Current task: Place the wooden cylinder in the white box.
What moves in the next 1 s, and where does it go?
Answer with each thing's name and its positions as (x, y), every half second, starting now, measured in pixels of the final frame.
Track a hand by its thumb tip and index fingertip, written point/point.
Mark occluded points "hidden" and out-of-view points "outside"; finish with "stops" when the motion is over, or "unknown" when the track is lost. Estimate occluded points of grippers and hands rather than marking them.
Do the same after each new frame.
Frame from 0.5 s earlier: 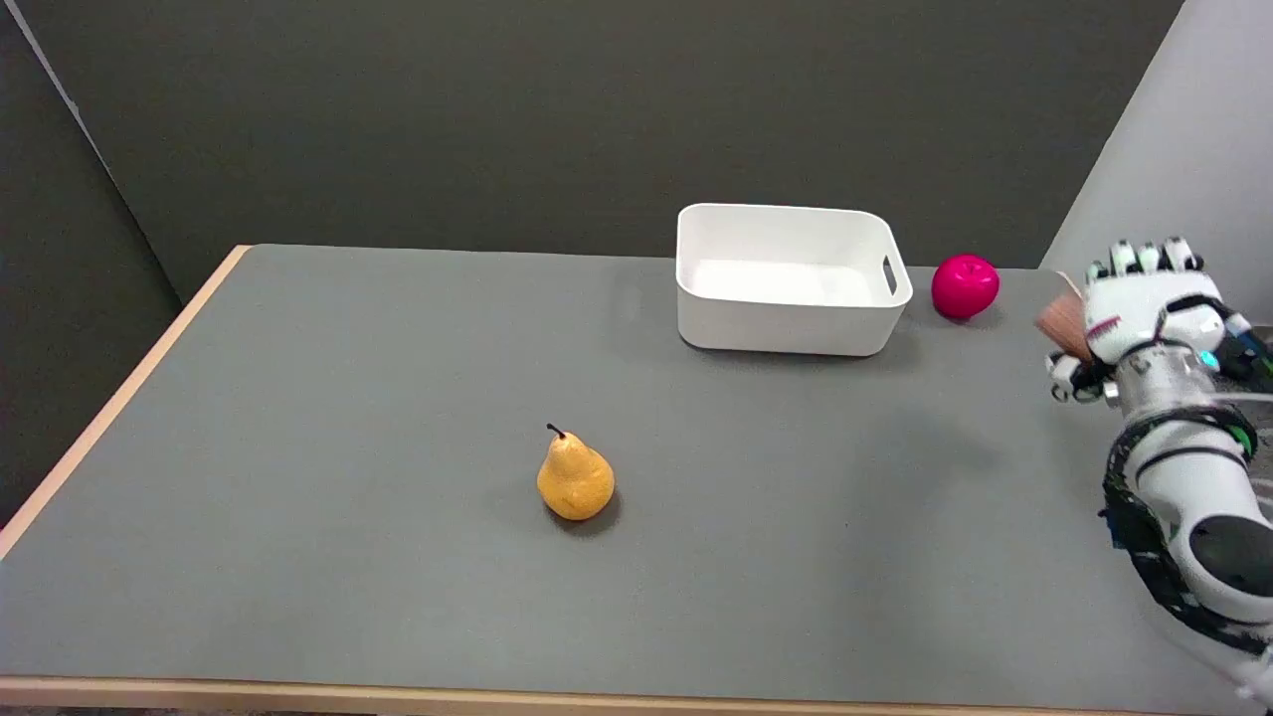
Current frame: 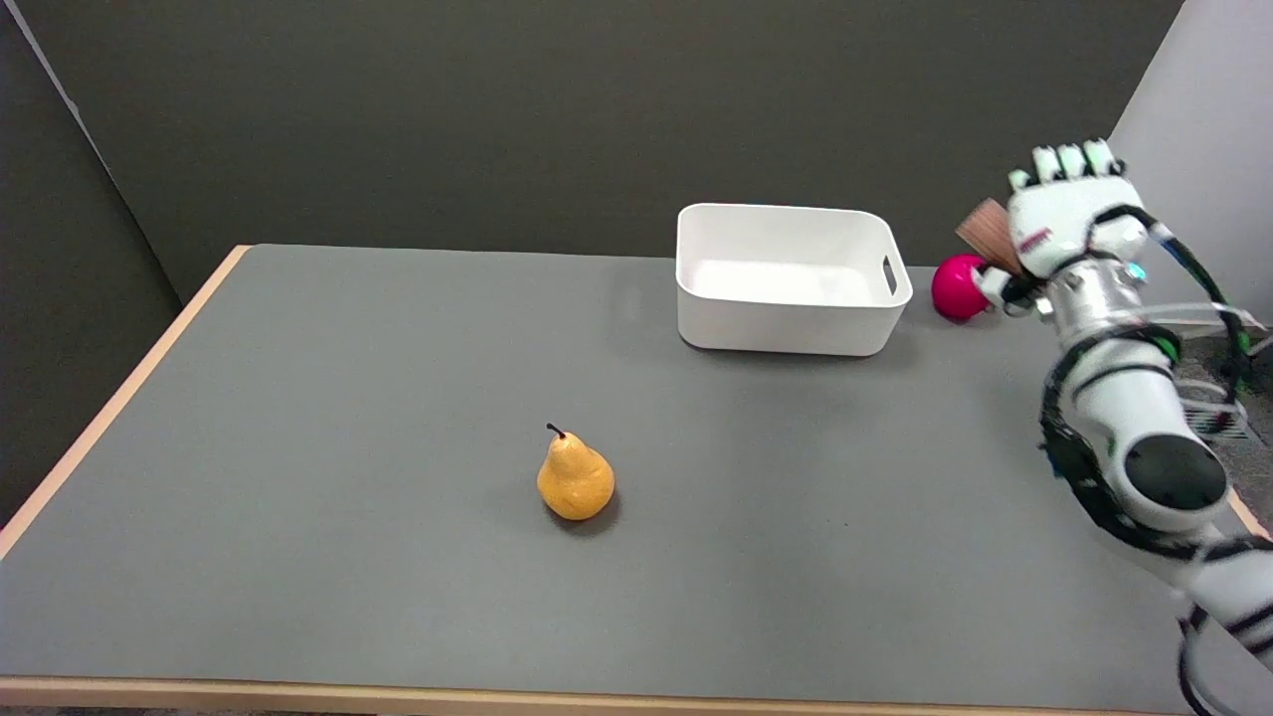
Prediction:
wooden cylinder: (997, 239) (895, 189) (818, 208)
white five-fingered robot hand: (987, 273)/(1018, 209) (885, 221)/(914, 164) (808, 235)/(835, 188)

